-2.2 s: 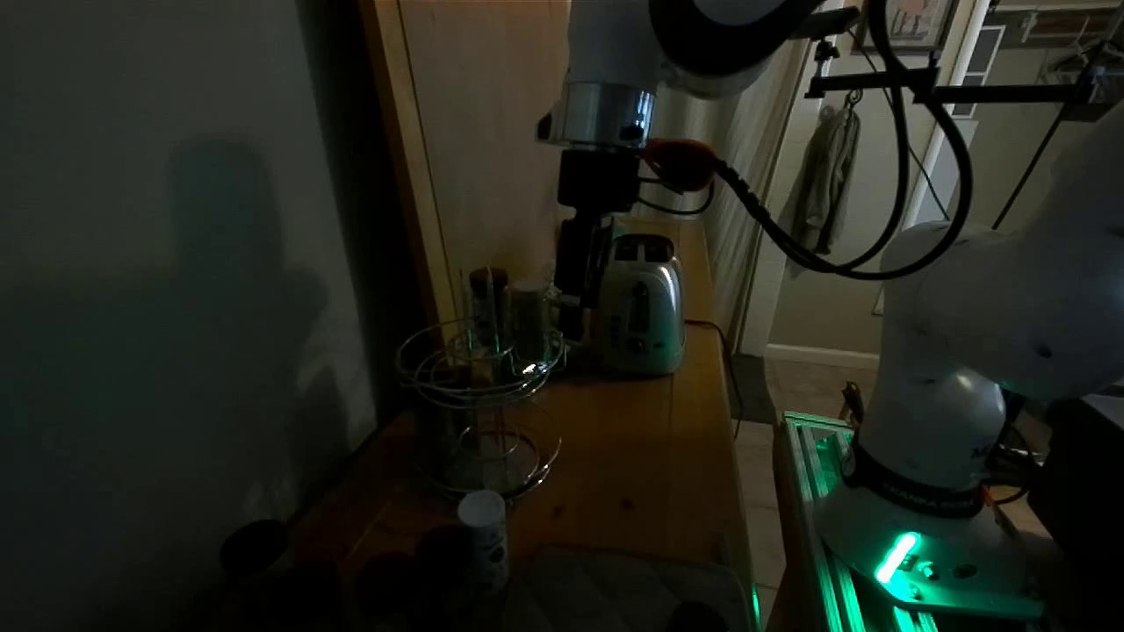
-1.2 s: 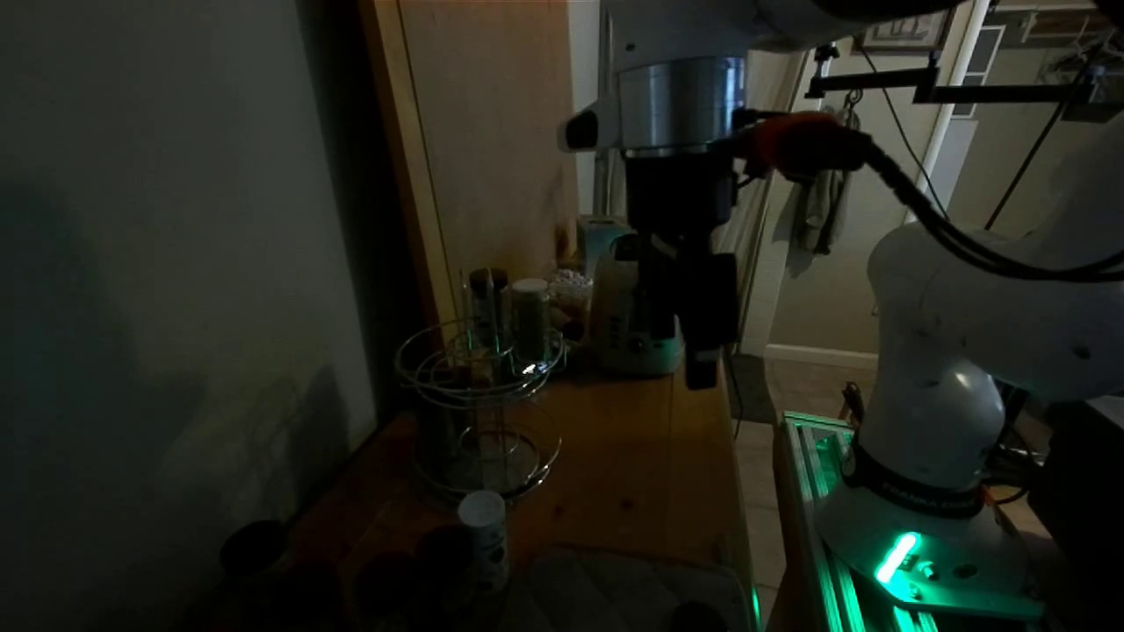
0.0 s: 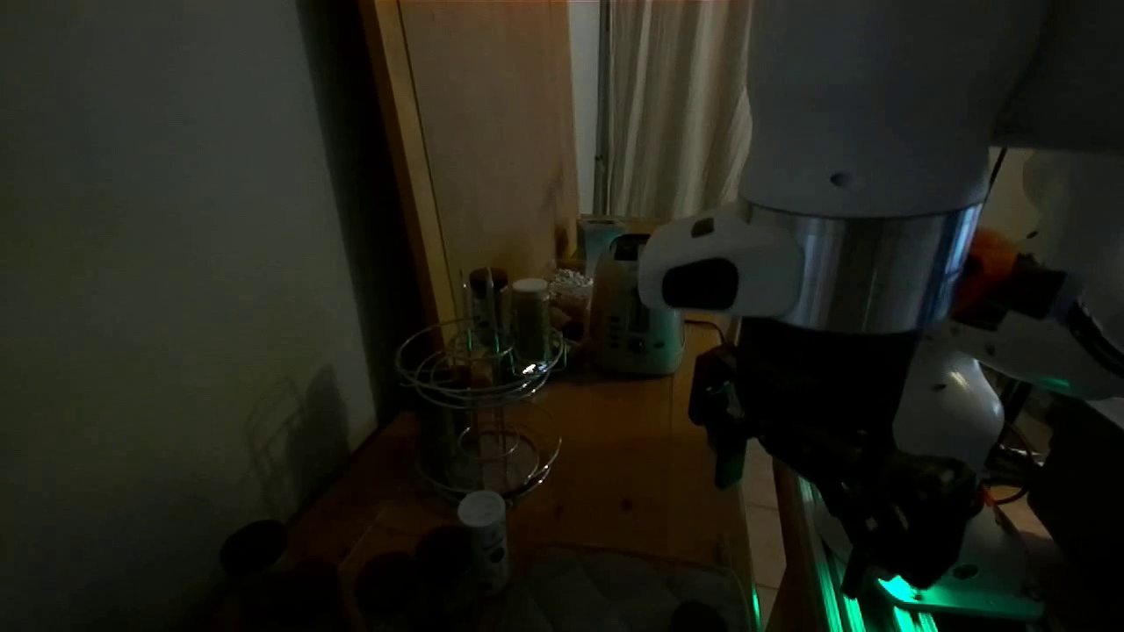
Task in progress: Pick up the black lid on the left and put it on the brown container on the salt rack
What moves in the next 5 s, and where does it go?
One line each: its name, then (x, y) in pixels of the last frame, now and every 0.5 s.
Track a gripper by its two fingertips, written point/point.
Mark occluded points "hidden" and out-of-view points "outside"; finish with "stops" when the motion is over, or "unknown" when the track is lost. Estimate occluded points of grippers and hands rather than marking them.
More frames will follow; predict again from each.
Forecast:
black lid: (699, 620) (699, 620) (699, 620) (699, 620) hidden hidden hidden hidden (670, 480) (643, 373) (592, 313)
gripper: (729, 478)/(842, 572) (730, 539)/outside (716, 576)/outside (694, 584)/outside (694, 594)/outside (685, 596)/outside (678, 600)/outside (670, 592)/outside (651, 431)/(680, 474) (645, 369)/(669, 407) (593, 291)/(597, 317)

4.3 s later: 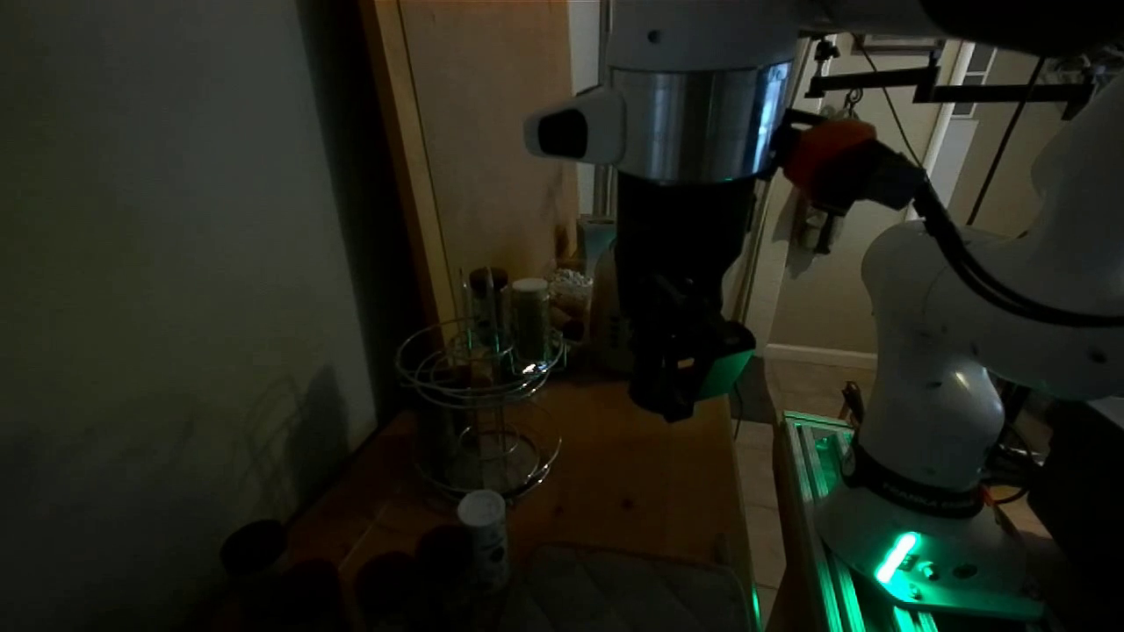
black lid: (660, 393) (609, 333) (558, 273) (539, 268) (524, 272) stops
gripper: (647, 371)/(672, 410) (612, 319)/(621, 349) (563, 257)/(561, 281) (534, 263)/(525, 286) (526, 260)/(516, 281) (529, 264)/(519, 284) (534, 265)/(524, 285) stops

